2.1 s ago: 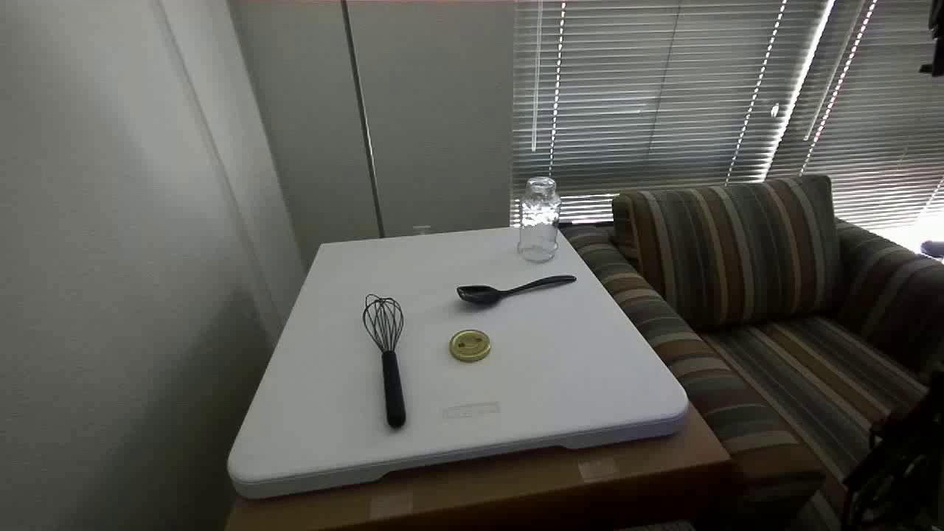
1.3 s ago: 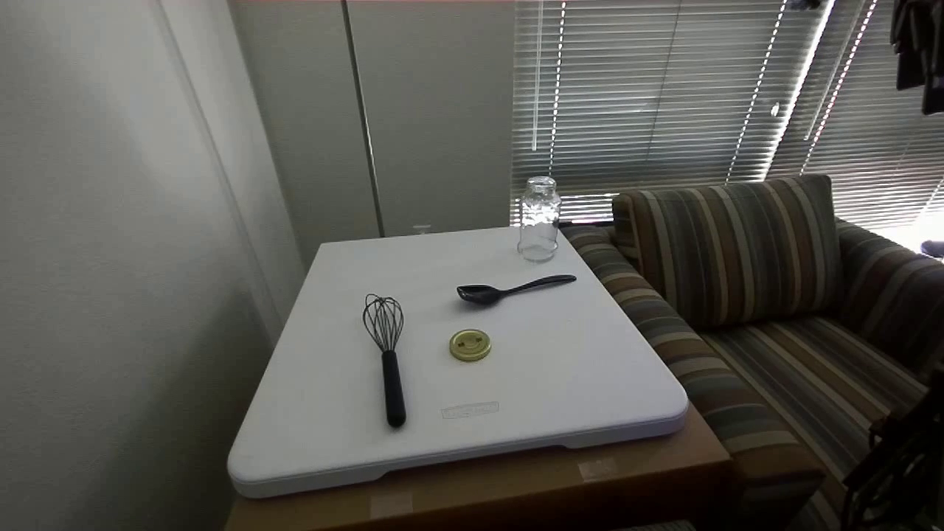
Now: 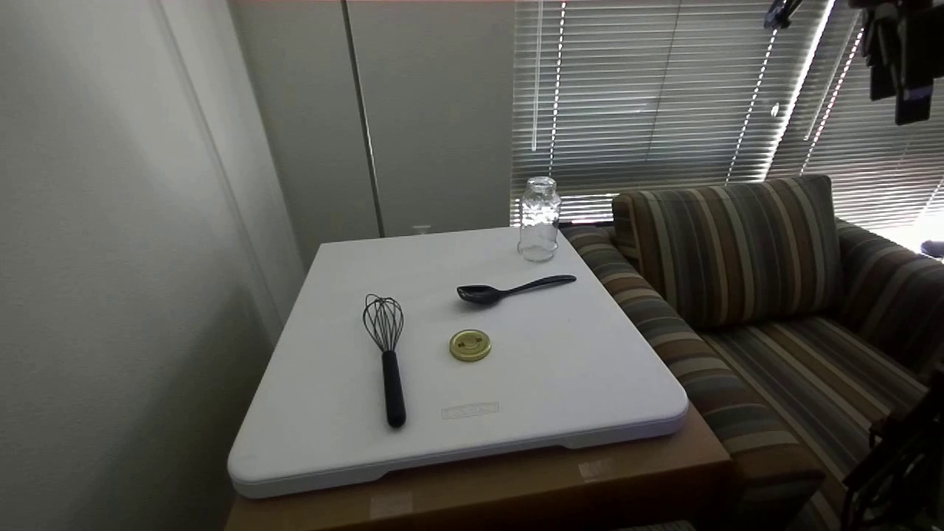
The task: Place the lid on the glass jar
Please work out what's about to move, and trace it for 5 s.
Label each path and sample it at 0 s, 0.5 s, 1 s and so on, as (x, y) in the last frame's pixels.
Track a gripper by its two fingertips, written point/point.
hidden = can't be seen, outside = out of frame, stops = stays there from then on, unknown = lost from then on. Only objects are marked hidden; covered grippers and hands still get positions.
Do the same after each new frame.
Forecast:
gripper: (881, 95)/(909, 117) (879, 97)/(908, 120) (812, 120)/(839, 139) (703, 175)/(736, 191) (670, 185)/(678, 207) (600, 248)/(580, 274) (593, 253)/(573, 281) (553, 270)/(535, 298) (550, 270)/(531, 298) (510, 285)/(487, 312) (478, 308)/(454, 335)

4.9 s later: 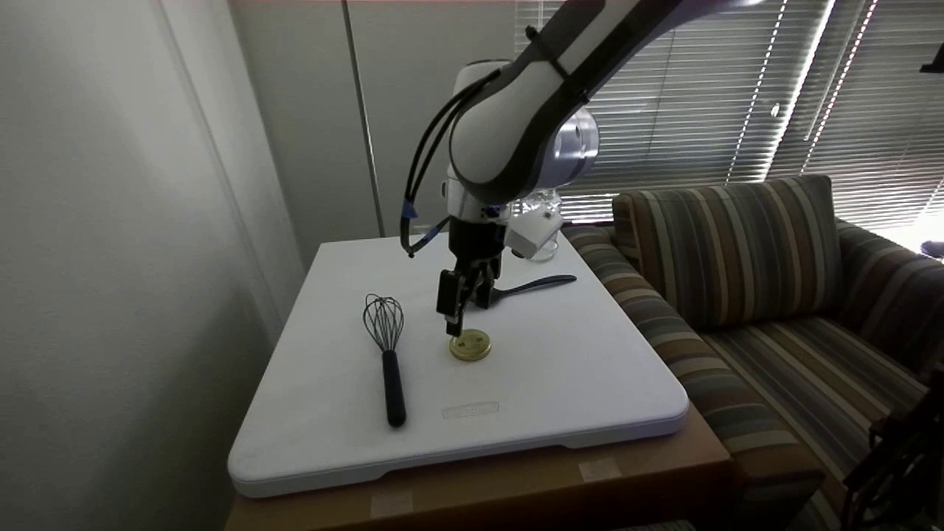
gold jar lid: (470, 345) (470, 345) (470, 345) (470, 345) (470, 341) (466, 326) (463, 310) (465, 267) (487, 207) (504, 181) (511, 178)
gripper: (481, 307)/(457, 333) (483, 312)/(459, 341) (483, 333)/(460, 364) (480, 327)/(456, 358) (480, 328)/(456, 356) (476, 328)/(456, 351) (468, 311)/(447, 333) (464, 258)/(444, 278) (490, 193)/(469, 209) (506, 166)/(486, 180) (506, 172)/(485, 185)

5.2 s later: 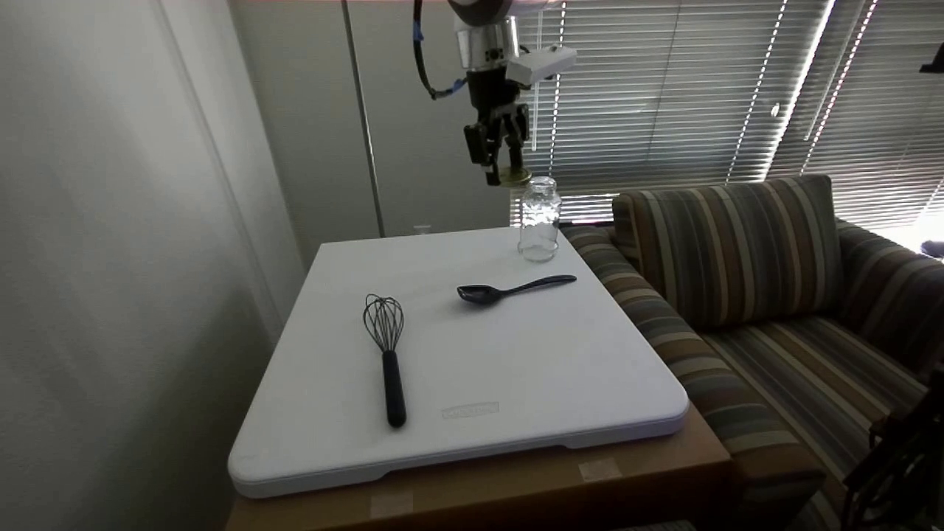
gold jar lid: (513, 177) (547, 162) (561, 164) (558, 170) (549, 173) (546, 176) (545, 176) (542, 173) stops
gripper: (517, 169)/(497, 184) (556, 149)/(535, 162) (576, 162)/(551, 171) (565, 167)/(538, 174) (557, 171)/(530, 177) (559, 171)/(531, 176) (561, 174)/(532, 178) (557, 170)/(527, 173) stops

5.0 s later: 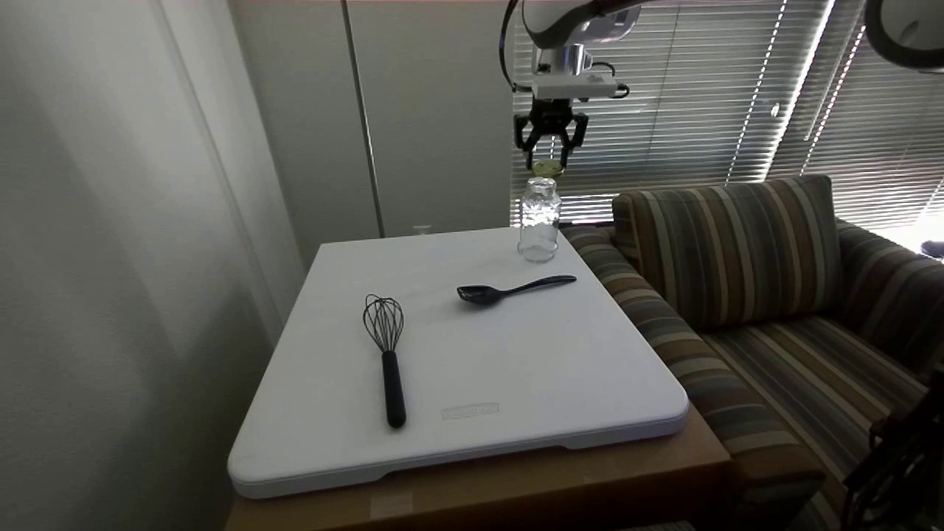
gripper: (562, 166)/(532, 168) (570, 158)/(538, 156) (558, 168)/(527, 166) (555, 169)/(525, 166) (559, 176)/(529, 174) (557, 175)/(528, 173) (559, 177)/(529, 175) (560, 180)/(531, 178) (556, 181)/(526, 179) (556, 183)/(526, 182) (572, 187)/(542, 191)

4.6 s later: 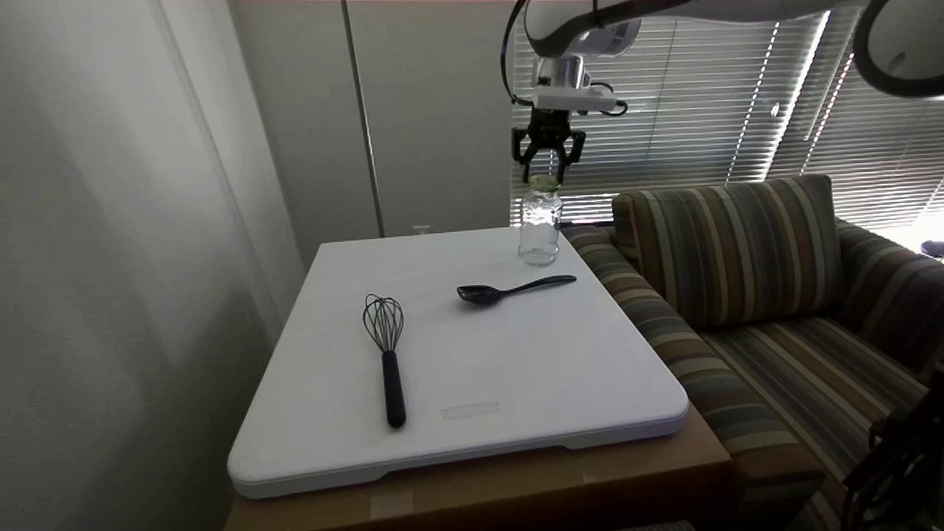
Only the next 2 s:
gold jar lid: (543, 183) (552, 186) (561, 190) stops
clear glass jar: (540, 224) (549, 228) (558, 231) stops
gripper: (558, 183)/(528, 183) (574, 188)/(544, 192) (582, 187)/(544, 193) (585, 170)/(544, 175) (586, 124)/(542, 127)

